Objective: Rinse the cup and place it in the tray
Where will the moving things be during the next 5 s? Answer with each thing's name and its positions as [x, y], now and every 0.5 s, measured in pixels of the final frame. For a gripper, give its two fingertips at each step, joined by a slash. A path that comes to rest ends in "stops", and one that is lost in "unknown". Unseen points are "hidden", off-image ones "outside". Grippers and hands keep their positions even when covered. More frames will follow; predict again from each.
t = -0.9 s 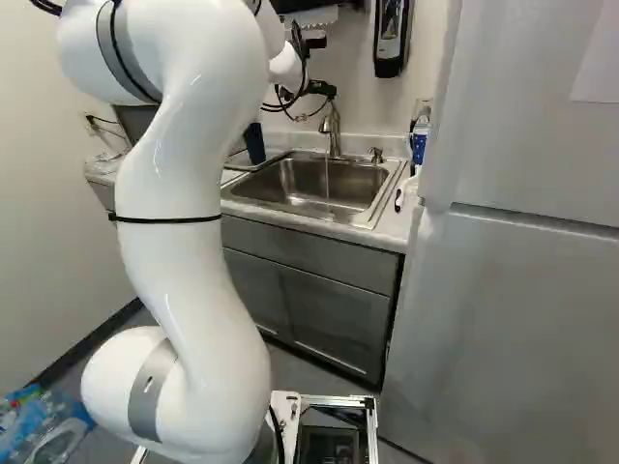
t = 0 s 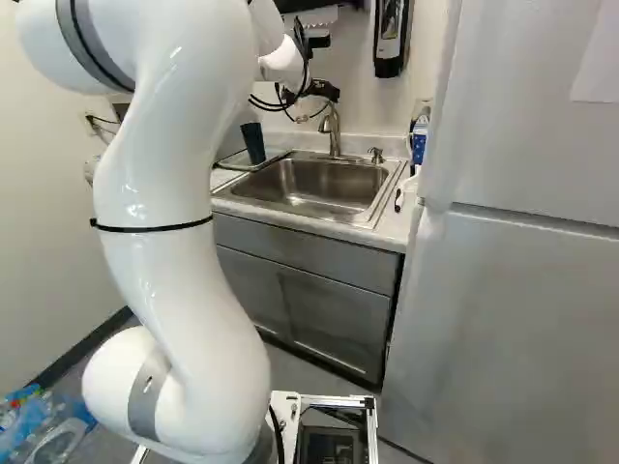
black robot gripper: [293, 100]/[336, 101] [299, 106]/[341, 105] [299, 113]/[342, 113] [295, 124]/[341, 124] [291, 135]/[339, 136] [288, 142]/[338, 145] stops

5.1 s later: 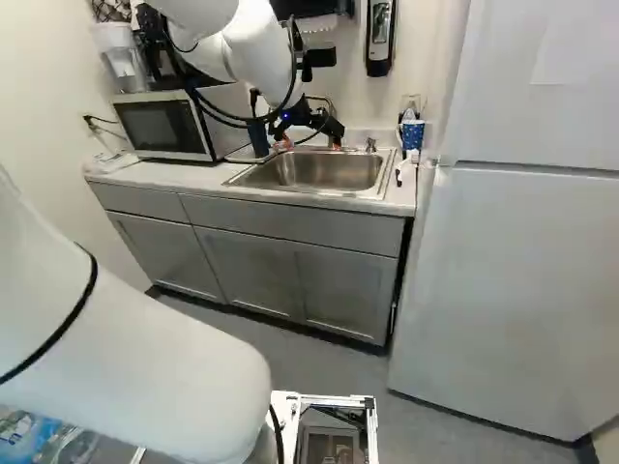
metal faucet handle: [330, 104] hidden hidden hidden hidden hidden hidden hidden hidden [292, 103] [292, 103]
black robot gripper: [287, 143]/[338, 147] [287, 143]/[338, 147] [287, 143]/[338, 147] [287, 143]/[338, 147] [287, 146]/[337, 149] [286, 155]/[336, 157] [283, 168]/[332, 168] [277, 183]/[326, 183] [269, 199]/[319, 198] [263, 212]/[314, 211] [258, 221]/[309, 218]

